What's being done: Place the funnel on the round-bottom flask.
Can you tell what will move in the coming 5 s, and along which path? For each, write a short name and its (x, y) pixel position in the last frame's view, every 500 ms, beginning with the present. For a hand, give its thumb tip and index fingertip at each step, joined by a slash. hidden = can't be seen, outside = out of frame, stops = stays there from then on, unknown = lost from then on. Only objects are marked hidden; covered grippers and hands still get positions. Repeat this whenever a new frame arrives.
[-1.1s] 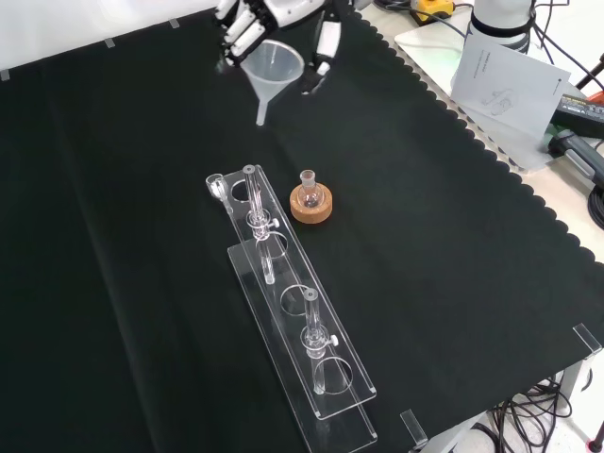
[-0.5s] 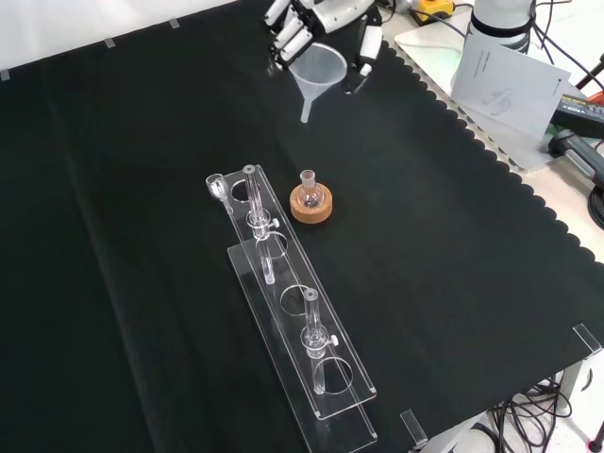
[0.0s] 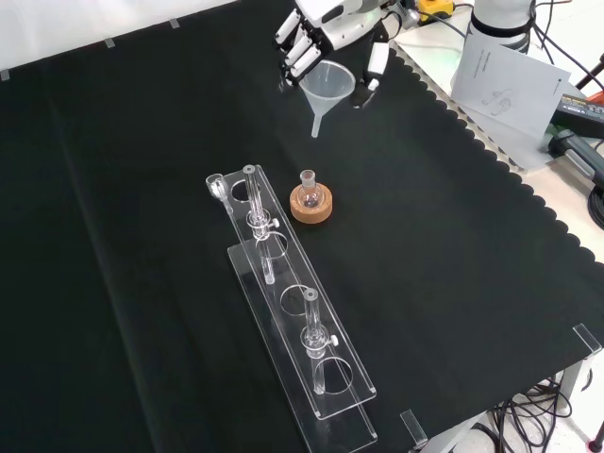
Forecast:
translucent plastic funnel: (326, 91) (320, 111) (317, 127) (317, 132) (317, 137) (317, 142) (318, 137) (318, 132) (319, 126) (317, 131) (316, 136)
white five-fingered robot hand: (358, 103)/(288, 87) (352, 122)/(283, 110) (348, 138)/(281, 130) (346, 143)/(282, 137) (344, 148)/(282, 143) (342, 154)/(282, 149) (342, 149)/(282, 143) (343, 145)/(282, 137) (343, 141)/(282, 131) (341, 146)/(280, 136) (340, 150)/(279, 141)

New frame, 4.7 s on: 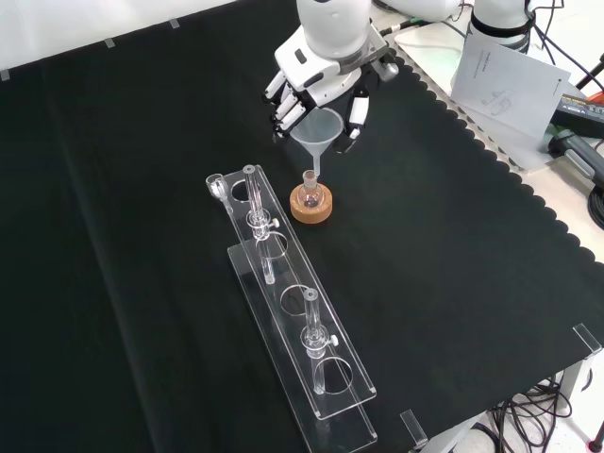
translucent plastic funnel: (316, 133) (315, 138) (317, 143) (318, 147) (317, 149) (315, 150) (313, 151) (311, 153) (311, 156) stops
white five-fingered robot hand: (340, 148)/(279, 138) (340, 152)/(279, 143) (340, 157)/(281, 148) (340, 162)/(282, 153) (339, 162)/(281, 154) (338, 163)/(280, 155) (335, 163)/(278, 155) (333, 165)/(276, 157) (331, 168)/(276, 161) (335, 170)/(278, 163) (344, 173)/(279, 163)

